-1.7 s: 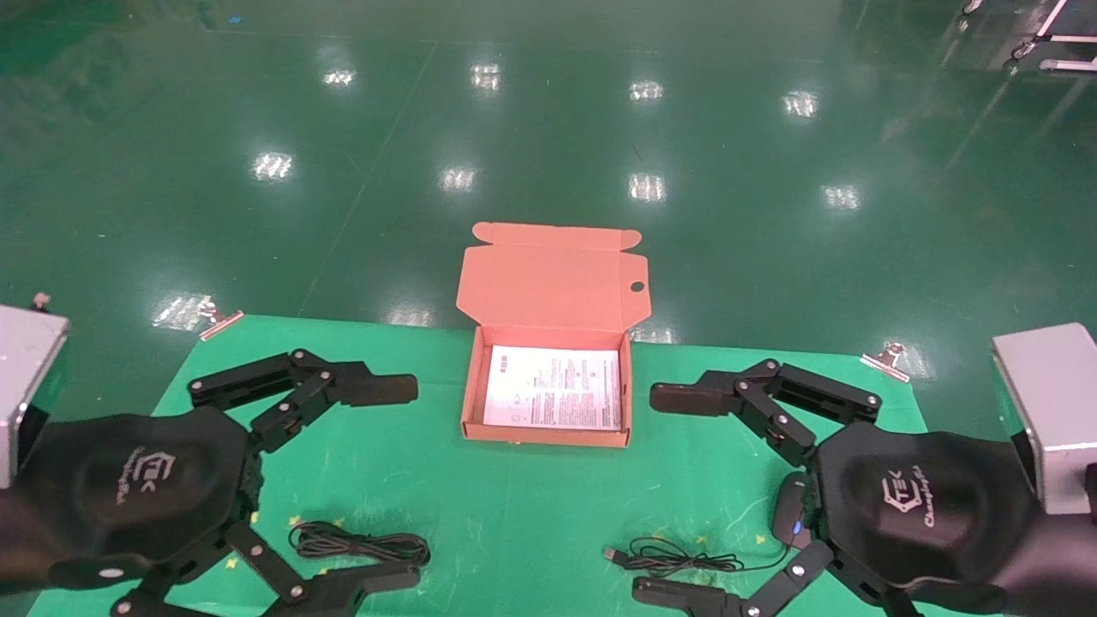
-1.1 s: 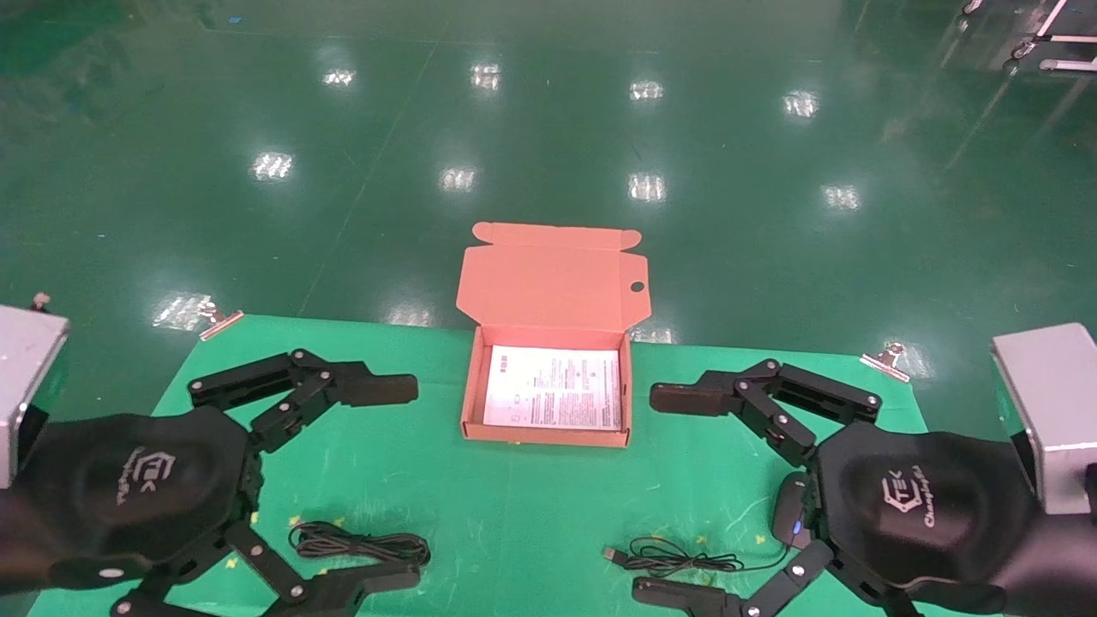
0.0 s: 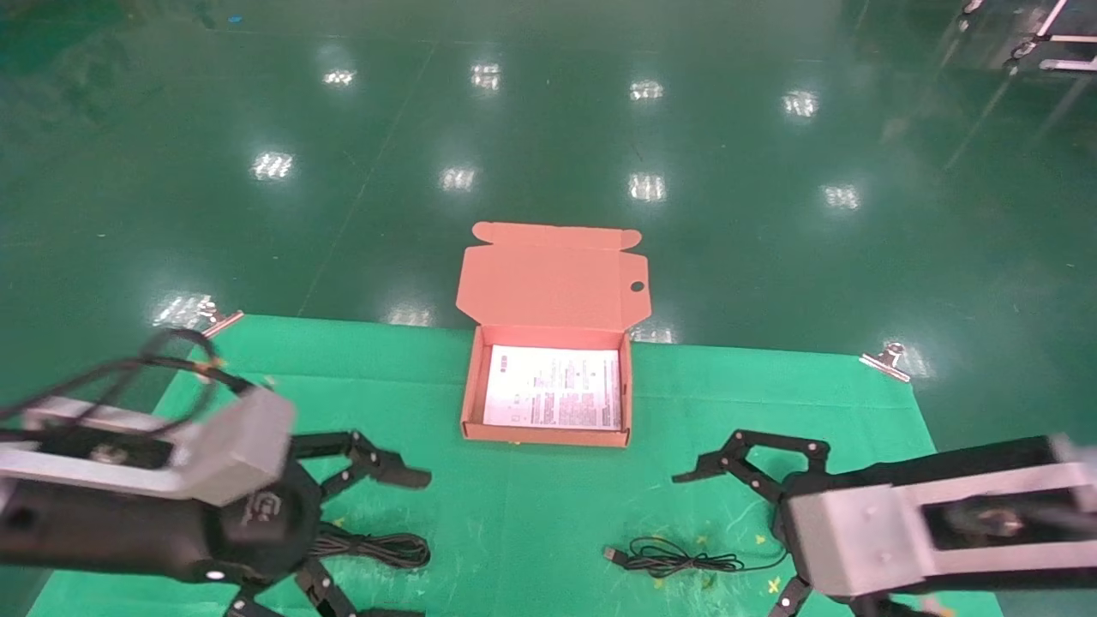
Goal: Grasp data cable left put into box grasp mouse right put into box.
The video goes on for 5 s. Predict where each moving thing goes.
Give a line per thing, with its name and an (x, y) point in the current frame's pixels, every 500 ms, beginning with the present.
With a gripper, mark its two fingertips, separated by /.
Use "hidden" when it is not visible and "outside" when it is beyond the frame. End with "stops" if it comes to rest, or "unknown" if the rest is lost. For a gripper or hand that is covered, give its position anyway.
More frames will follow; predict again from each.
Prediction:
black coiled data cable: (358, 543) (358, 543) (358, 543) (358, 543) (358, 543) (358, 543) (358, 543) (360, 548) (363, 520) (361, 431) (367, 338)
black wired mouse: (795, 511) (795, 511) (795, 511) (795, 511) (795, 511) (795, 511) (795, 511) (795, 511) (779, 490) (739, 437) (695, 374)
robot's left gripper: outside/(423, 519) outside/(380, 550) outside/(367, 546) (365, 607)/(376, 536) (359, 600)/(369, 532) (354, 604)/(364, 536) (354, 602)/(364, 540) (360, 593)/(366, 551) (363, 581)/(366, 563) (362, 543)/(363, 534) (368, 377)/(370, 369)
robot's right gripper: outside/(700, 513) (814, 611)/(763, 528) (794, 609)/(748, 532) outside/(713, 546) (737, 615)/(706, 543) (733, 599)/(705, 531) (730, 593)/(705, 532) (723, 585)/(705, 543) (716, 573)/(708, 555) (718, 534)/(716, 529) (694, 322)/(694, 319)

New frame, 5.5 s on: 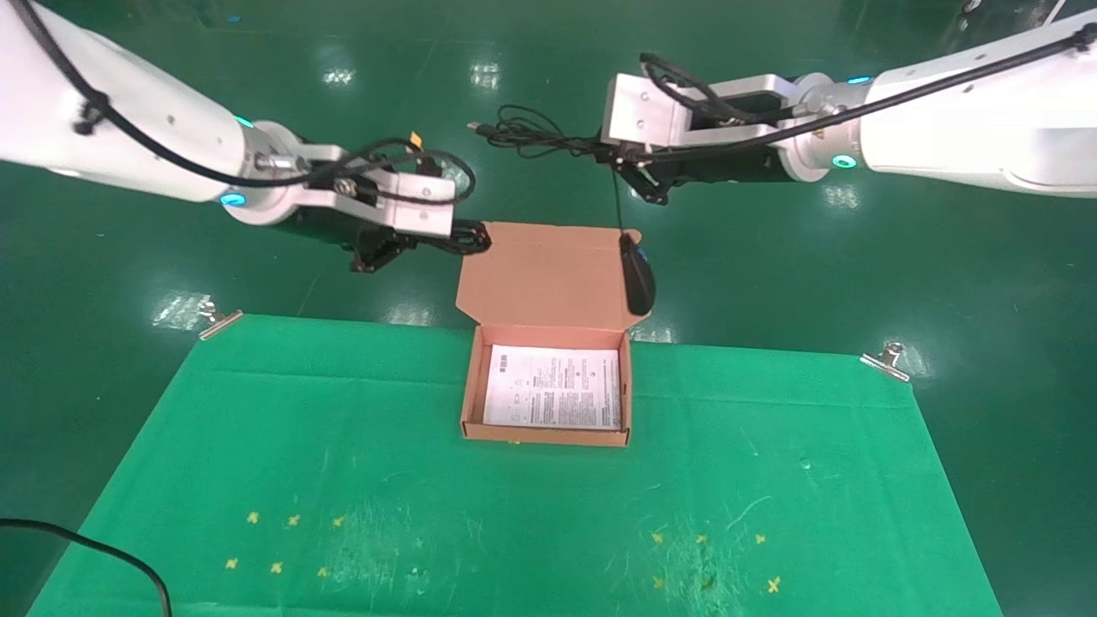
black coiled data cable: (405, 231) (403, 195) (379, 214) (334, 246) (314, 254) (293, 261) (285, 264) (295, 268) (397, 295) (493, 332) (545, 365)
black wired mouse: (636, 274) (575, 235) (589, 249) (552, 259) (535, 308) (518, 356) (518, 394) (529, 407) (540, 411) stops
robot's left gripper: (405, 263)/(406, 255) (410, 211)/(411, 202) (396, 223)/(397, 214) (310, 274)/(311, 265) (274, 281)/(274, 272) (273, 282)/(274, 273) (273, 282)/(274, 273) (277, 283)/(278, 274) (392, 310)/(393, 302) (508, 346)/(509, 338) (543, 371)/(545, 364)
robot's right gripper: (607, 179)/(607, 175) (566, 129)/(566, 125) (557, 133)/(557, 129) (531, 212)/(531, 208) (502, 293)/(502, 289) (485, 326)/(485, 322) (532, 347)/(533, 344) (556, 352)/(557, 349) (609, 308)/(613, 295) (737, 233)/(758, 188) (768, 223)/(803, 157)

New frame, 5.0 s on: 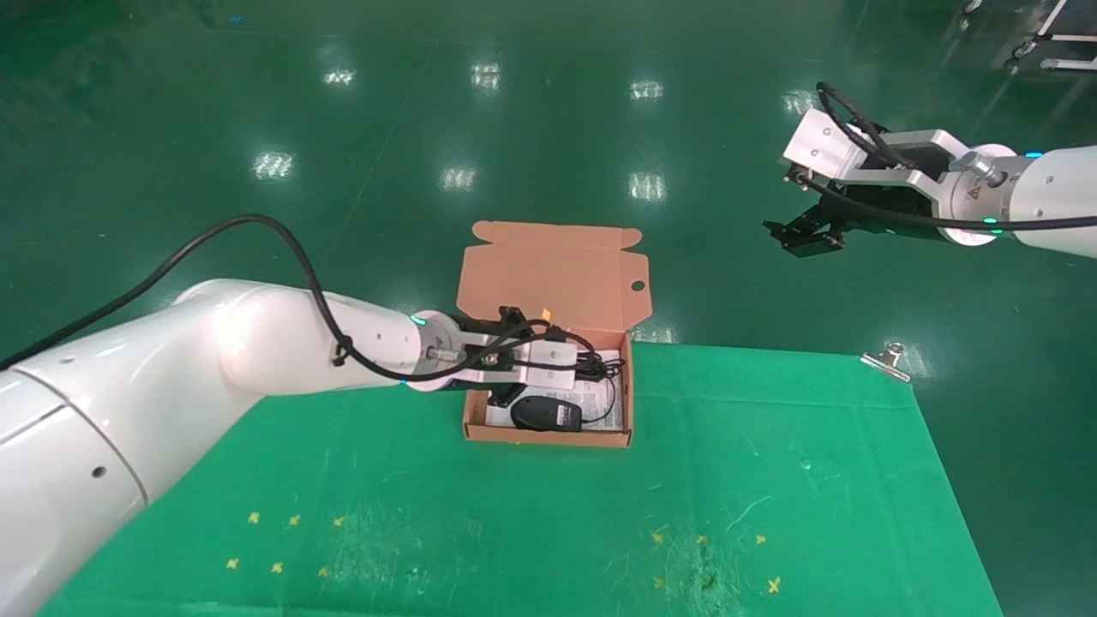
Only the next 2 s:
robot's left gripper: (543, 371)/(545, 364) (550, 373)/(551, 364) (534, 332)/(536, 310) (491, 240)/(491, 189) (511, 327)/(498, 263)
robot's right gripper: (768, 223)/(803, 157) (770, 224)/(805, 155) (776, 177)/(817, 103) (810, 85)/outside (737, 208)/(779, 139)

